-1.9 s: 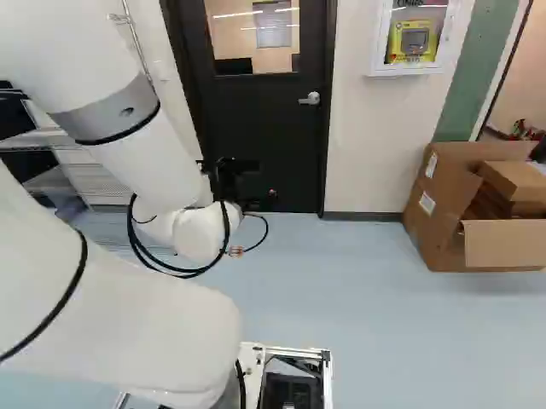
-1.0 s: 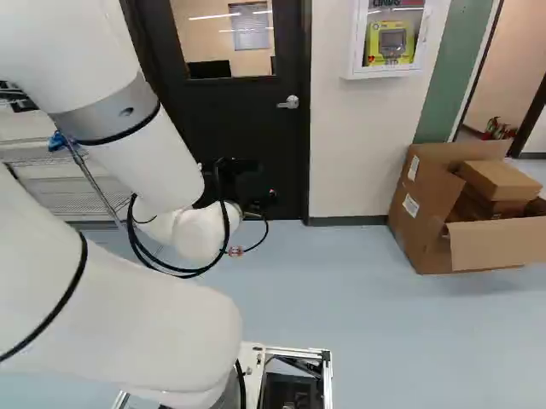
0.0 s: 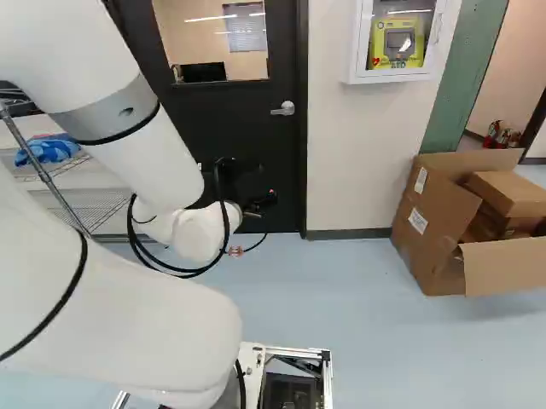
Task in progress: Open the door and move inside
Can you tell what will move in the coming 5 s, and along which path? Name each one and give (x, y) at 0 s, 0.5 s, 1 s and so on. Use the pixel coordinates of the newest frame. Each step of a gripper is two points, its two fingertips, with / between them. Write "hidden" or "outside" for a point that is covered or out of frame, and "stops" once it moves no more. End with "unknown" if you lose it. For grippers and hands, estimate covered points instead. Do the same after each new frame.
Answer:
dark door with window and silver handle: (223, 111) (218, 114) (216, 117) (214, 120) (212, 124) (209, 129) stops
black robot gripper: (254, 184)/(263, 184) (254, 184)/(263, 184) (254, 184)/(263, 184) (254, 184)/(263, 184) (254, 184)/(263, 184) (254, 184)/(263, 184) (255, 182)/(264, 182) (255, 173)/(263, 173) (253, 160)/(262, 160) (253, 147)/(262, 147) (253, 135)/(262, 135)

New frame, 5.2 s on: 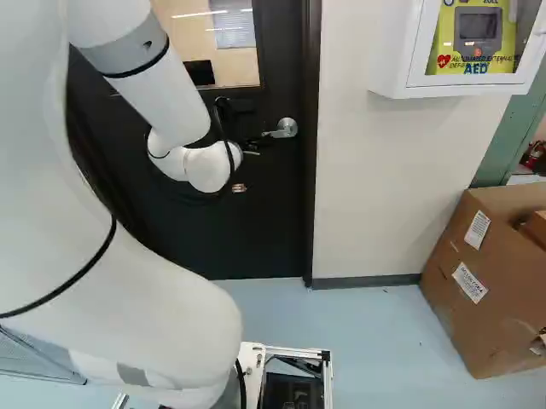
black robot gripper: (253, 130)/(262, 130) (254, 119)/(263, 119) (256, 117)/(264, 117) (257, 124)/(264, 124) (257, 132)/(264, 132) (257, 140)/(265, 140) (258, 148)/(265, 148) (258, 151)/(265, 151) (257, 148)/(265, 148) (256, 140)/(264, 140) (257, 131)/(265, 131)

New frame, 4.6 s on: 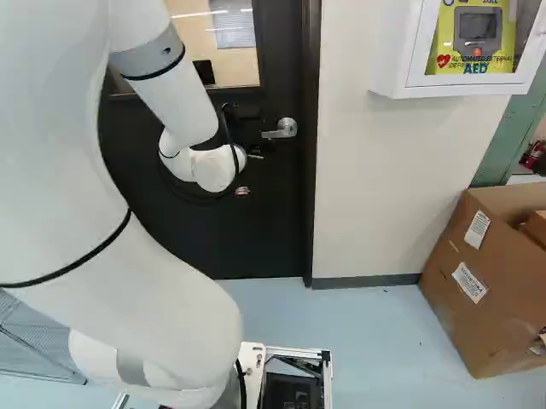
black robot gripper: (256, 138)/(264, 138) (257, 130)/(265, 130) (257, 121)/(266, 121) (259, 122)/(267, 122) (261, 128)/(269, 128) (263, 135)/(271, 135) (264, 141)/(272, 141) (266, 146)/(273, 146) (270, 143)/(277, 144) (274, 140)/(280, 142) (275, 139)/(281, 140)

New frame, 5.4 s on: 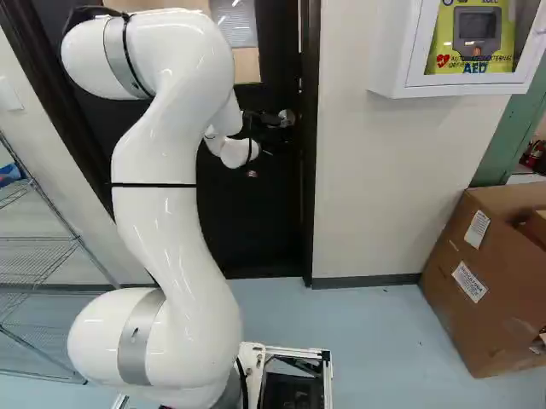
dark door with window and silver handle: (209, 124) (209, 123) (209, 121) (208, 121) (208, 121) (208, 121) (205, 119) (203, 117) stops
black robot gripper: (274, 137)/(280, 139) (272, 136)/(278, 138) (269, 137)/(275, 138) (261, 139)/(267, 140) (249, 140)/(255, 140) (239, 140)/(245, 140) (235, 138)/(241, 138) (231, 139)/(237, 139) (228, 140)/(234, 140) (228, 142)/(234, 142) (231, 146)/(238, 146)

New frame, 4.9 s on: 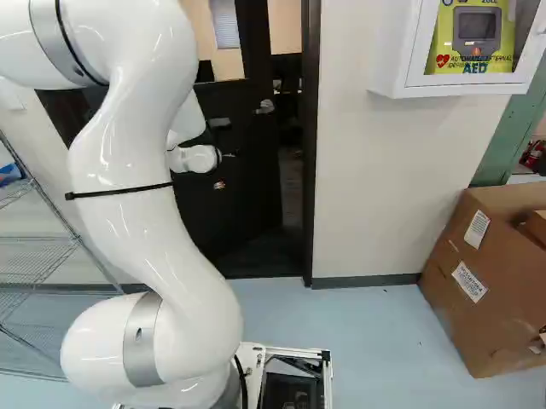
dark door with window and silver handle: (201, 116) (201, 116) (201, 116) (201, 116) (201, 116) (201, 116) (201, 116) (209, 117) (227, 118) (238, 119) (236, 123)
black robot gripper: (230, 145)/(237, 145) (234, 149)/(241, 149) (239, 154)/(246, 154) (245, 158)/(253, 158) (253, 163)/(260, 163) (258, 166)/(267, 166) stops

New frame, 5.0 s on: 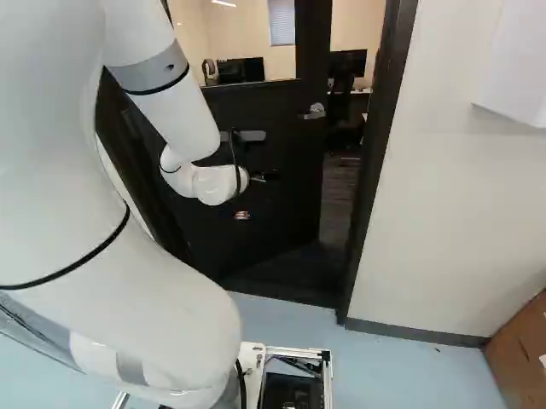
dark door with window and silver handle: (236, 123) (233, 127) (235, 130) (236, 133) (237, 135) (237, 135) (237, 135) (237, 135) (234, 132) (229, 129) (222, 126)
black robot gripper: (259, 167)/(268, 167) (259, 167)/(268, 167) (259, 167)/(268, 167) (259, 167)/(268, 167) (260, 167)/(268, 167) (260, 167)/(269, 167) (260, 165)/(269, 165) (259, 164)/(267, 165) (256, 161)/(263, 162) (251, 157)/(258, 159) (247, 153)/(253, 155)

